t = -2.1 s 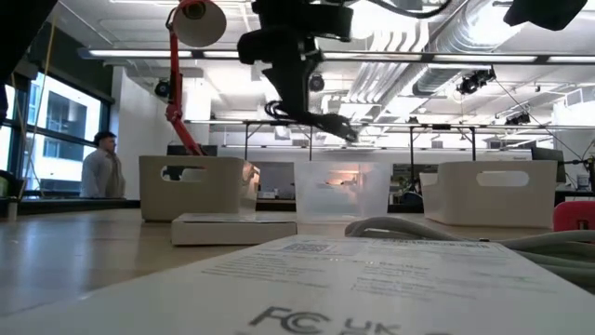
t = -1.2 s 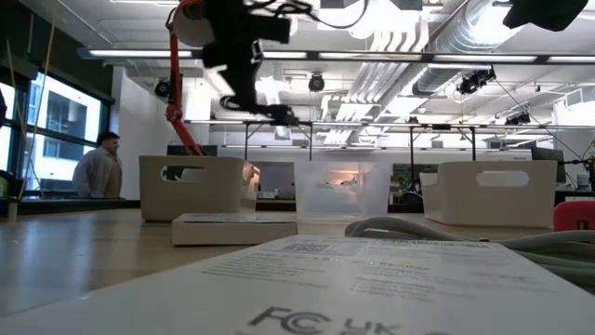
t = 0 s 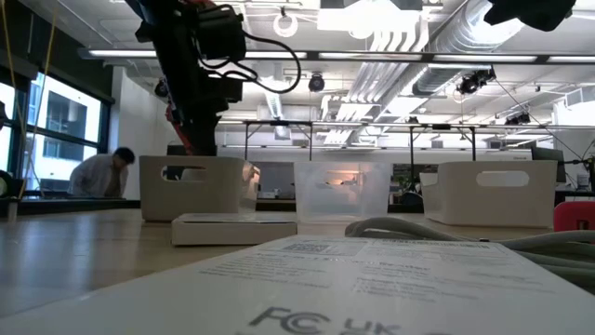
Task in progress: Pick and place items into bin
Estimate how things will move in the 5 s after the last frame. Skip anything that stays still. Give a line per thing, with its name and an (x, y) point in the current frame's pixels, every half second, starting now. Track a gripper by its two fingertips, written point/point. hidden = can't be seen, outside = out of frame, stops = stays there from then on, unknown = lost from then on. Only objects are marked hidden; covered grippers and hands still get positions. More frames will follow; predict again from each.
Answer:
robot's left gripper: (210, 149)/(213, 150) (234, 124)/(230, 119) (296, 12)/(281, 6) (318, 8)/(309, 1) (361, 9)/(350, 2) (440, 55)/(427, 43) (431, 123)/(403, 110) (407, 192)/(383, 190) (406, 192)/(388, 190) (407, 207)/(390, 208) (407, 213)/(393, 216)
robot's right gripper: (490, 3)/(485, 22) (486, 2)/(481, 21) (482, 3)/(479, 21) (489, 9)/(484, 26) (500, 16)/(493, 32) (522, 27)/(511, 42) (548, 19)/(531, 36) (558, 16)/(539, 34) (565, 13)/(544, 32) (563, 13)/(543, 32) (558, 14)/(539, 31)

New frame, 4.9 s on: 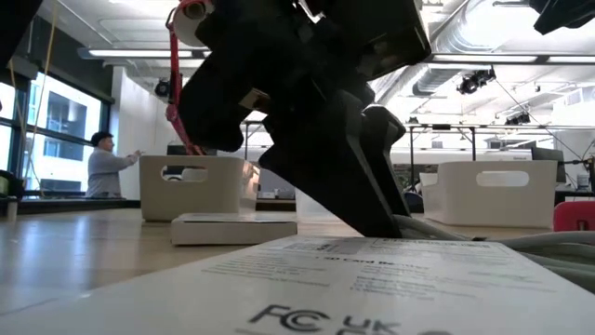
gray bundled cable: (488, 247) (502, 243) (513, 241) (515, 240) (527, 189) (494, 133) (393, 134) (343, 112) (296, 100) (263, 128) (237, 144)
robot's left gripper: (409, 207)/(396, 210) (407, 220)/(397, 221) (413, 214)/(410, 215) (413, 214)/(412, 214) (441, 174)/(441, 174) (412, 115)/(412, 114) (334, 107)/(333, 107) (308, 87)/(307, 87) (268, 68)/(268, 68) (246, 98)/(245, 98) (206, 108)/(206, 109)
robot's right gripper: (558, 14)/(539, 31) (558, 13)/(539, 31) (559, 13)/(540, 31) (558, 14)/(539, 32) (559, 14)/(540, 32) (567, 31)/(548, 46) (566, 37)/(549, 50) (566, 36)/(549, 50) (566, 36)/(549, 50) (577, 30)/(559, 46) (561, 28)/(546, 43)

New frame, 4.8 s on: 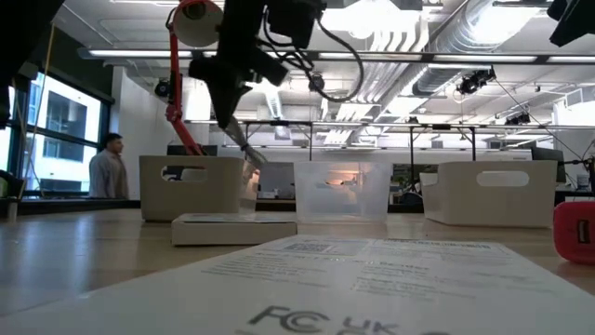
gray bundled cable: (244, 144) (226, 144) hidden hidden hidden hidden hidden hidden hidden hidden hidden
robot's left gripper: (221, 113)/(221, 113) (195, 100)/(195, 101) (181, 133)/(180, 134) (188, 133)/(182, 136) (166, 95)/(151, 90) (175, 45)/(160, 45) (195, 37)/(181, 40) (199, 36)/(185, 39) (214, 29)/(204, 31) (219, 27)/(209, 27) (219, 27)/(208, 27)
robot's right gripper: (567, 28)/(551, 44) (547, 27)/(534, 39) (553, 27)/(539, 41) (544, 25)/(531, 38) outside/(577, 46) outside outside outside outside outside outside

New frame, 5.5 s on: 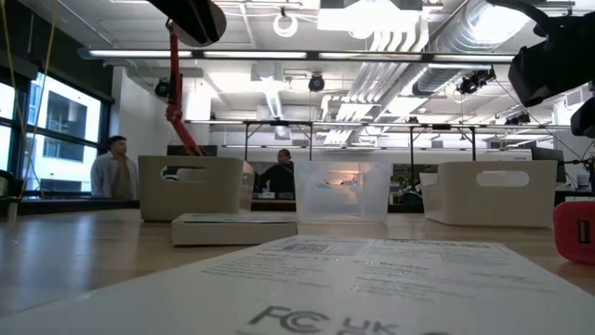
white charger: hidden hidden hidden hidden hidden hidden hidden hidden (583, 95) (530, 102) (485, 120)
robot's right gripper: outside outside outside outside outside outside outside outside outside (521, 111)/(529, 121) (479, 130)/(488, 132)

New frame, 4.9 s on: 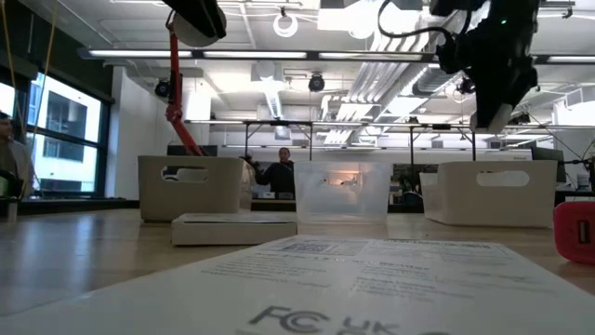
white charger: (490, 117) (466, 129) (462, 148) hidden hidden hidden hidden hidden hidden hidden hidden
robot's right gripper: (484, 127)/(492, 131) (459, 136)/(469, 137) (456, 161)/(464, 158) (459, 163)/(469, 161) (457, 141)/(467, 144) (465, 66)/(460, 93) (530, 54)/(489, 92) outside/(528, 139) outside/(545, 202) outside/(555, 219) outside/(550, 225)

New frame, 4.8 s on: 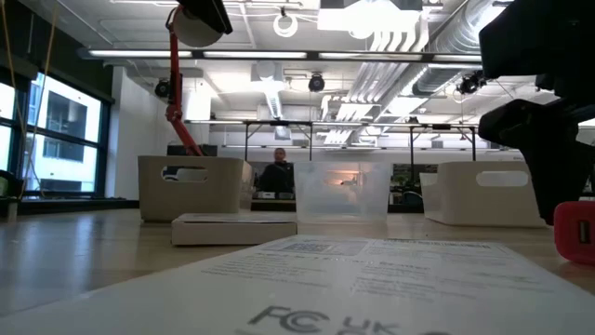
red USB charger: (584, 232) (580, 232) (575, 232) (574, 232) (574, 232) (575, 212) (575, 187) (550, 127) (514, 73) (489, 80) (475, 91)
robot's right gripper: outside/(555, 226) outside/(555, 225) outside/(569, 227) outside/(576, 229) outside/(578, 230) outside/(577, 230) outside (576, 124)/(551, 134) (520, 63)/(518, 73) (490, 81)/(496, 84) (477, 93)/(486, 92)

